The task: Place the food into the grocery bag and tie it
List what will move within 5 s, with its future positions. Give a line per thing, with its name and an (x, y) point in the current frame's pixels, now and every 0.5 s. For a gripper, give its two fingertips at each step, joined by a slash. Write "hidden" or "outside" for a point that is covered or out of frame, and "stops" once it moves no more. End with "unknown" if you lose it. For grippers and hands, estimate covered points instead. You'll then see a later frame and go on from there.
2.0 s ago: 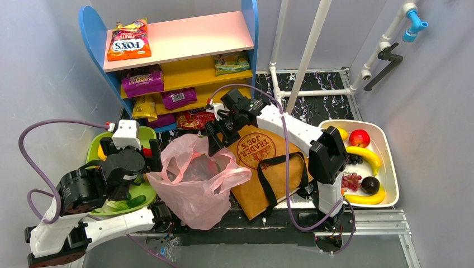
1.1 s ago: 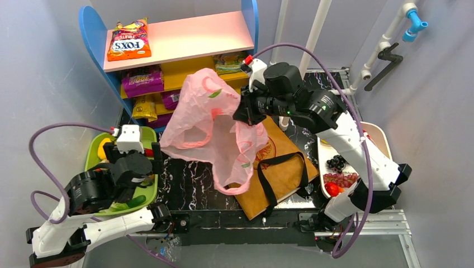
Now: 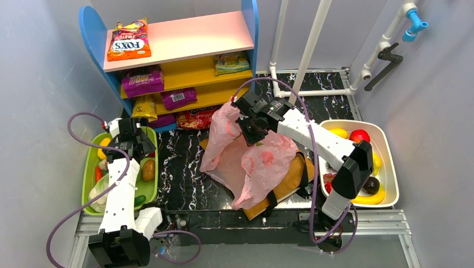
pink plastic grocery bag: (247, 157) (247, 158) (247, 159) (248, 160) (248, 159) (247, 158) (245, 148) (240, 141) (231, 137) (225, 151) (227, 155)
green cabbage: (132, 172) (132, 172) (132, 172) (132, 172) (134, 165) (139, 147) (176, 136) (208, 133) (231, 132) (234, 135) (238, 142)
robot's left gripper: (124, 166)/(145, 151) (121, 177)/(130, 155) (129, 184)/(135, 163) (133, 176)/(134, 170) (132, 175)/(133, 168) (141, 151)/(146, 144) (179, 139)/(186, 138) (212, 149)/(218, 152) (224, 134)/(230, 138) (227, 142)/(234, 145) (229, 147)/(237, 151)
robot's right gripper: (248, 144)/(248, 144) (246, 147)/(246, 147) (246, 148)/(246, 148) (248, 150)/(248, 150) (249, 149)/(249, 149) (247, 145)/(247, 145) (251, 128)/(251, 128) (246, 127)/(246, 127) (244, 120)/(244, 120) (246, 137)/(246, 137) (249, 138)/(249, 138)

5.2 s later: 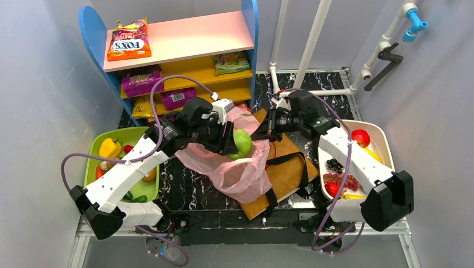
green cabbage: (239, 144) (237, 167) (235, 176) (233, 181) stops
robot's left gripper: (229, 148)/(237, 151) (219, 148)/(239, 157) (203, 132)/(227, 138) (155, 131)/(182, 127) (113, 157)/(137, 144) (101, 177)/(119, 160) (95, 192)/(107, 173) (100, 196)/(110, 179) (103, 188)/(105, 183) (102, 186)/(104, 181) (102, 180)/(103, 175)

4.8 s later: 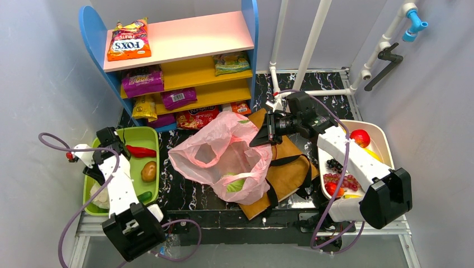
white cauliflower with leaves: (103, 195) (105, 182) (117, 158) (149, 130) (197, 109) (236, 143) (240, 154) (237, 156) (239, 161) stops
robot's left gripper: (102, 185)/(103, 180) (102, 177)/(104, 172) (103, 156)/(105, 151) (130, 120)/(132, 117) (167, 101)/(170, 101) (191, 109)/(193, 111) (229, 144)/(231, 146) (226, 146)/(228, 148) (231, 153)/(233, 155) (225, 145)/(239, 157) (220, 152)/(231, 170)
robot's right gripper: (250, 144)/(250, 144) (250, 145)/(250, 145) (250, 141)/(250, 141) (251, 139)/(251, 139) (251, 136)/(251, 136) stops

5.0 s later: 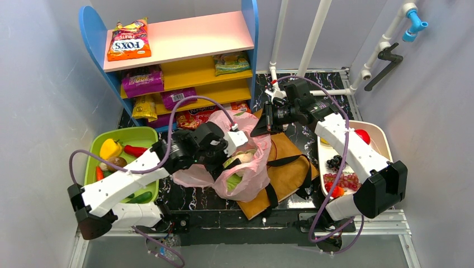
pink plastic grocery bag: (226, 156) (227, 157) (228, 157) (228, 158) (228, 158) (232, 157) (239, 157) stops
robot's left gripper: (218, 155)/(229, 174) (203, 139)/(219, 158) (208, 151)/(219, 171) (204, 160)/(213, 177) (215, 157)/(216, 158) (225, 139)/(226, 139) (231, 124)/(232, 125) (228, 112)/(229, 113) (227, 113)/(228, 114) (225, 114)/(226, 114) (219, 114)/(220, 115)
robot's right gripper: (251, 134)/(251, 134) (251, 136)/(251, 136) (251, 136)/(251, 136) (251, 138)/(251, 138) (251, 138)/(251, 138) (251, 138)/(255, 138) (264, 127)/(278, 127) (305, 128)/(325, 133) (328, 130)/(341, 145) (332, 133)/(337, 151) (331, 131)/(333, 147)

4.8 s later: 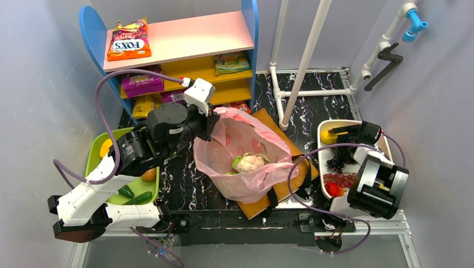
yellow mango: (335, 135) (335, 135) (337, 132) (340, 124) (336, 113) (298, 97) (249, 118) (240, 130) (216, 159) stops
robot's right gripper: (331, 131)/(333, 147) (333, 130)/(335, 144) (333, 131)/(336, 142) (336, 122)/(340, 134) (329, 108)/(336, 117) (280, 104)/(289, 102) (242, 131)/(250, 122) (240, 135)/(251, 124) (249, 126)/(266, 117) (290, 109)/(310, 114) (327, 122)/(342, 136)

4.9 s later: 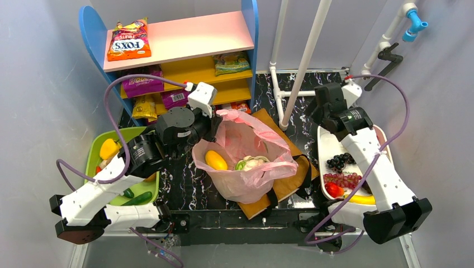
bunch of black grapes: (341, 161) (341, 161) (341, 161) (341, 162) (340, 163) (336, 155) (330, 140) (323, 117) (299, 108) (255, 124) (246, 132)
robot's left gripper: (221, 117)/(222, 117) (220, 119)/(221, 120) (224, 123)/(225, 124) (228, 125)/(229, 126) (229, 127)/(230, 128) (229, 128)/(230, 128) (229, 127)/(230, 127) (229, 127)/(230, 127) (229, 125)/(230, 125) stops
robot's right gripper: (312, 111)/(330, 123) (335, 134)/(348, 150) (341, 151)/(351, 165) (338, 154)/(348, 167) (342, 160)/(343, 161) (338, 149)/(339, 151) (332, 132)/(333, 133) (321, 104)/(323, 105) (283, 106)/(284, 105) (248, 124)/(249, 123) (237, 136)/(244, 130)

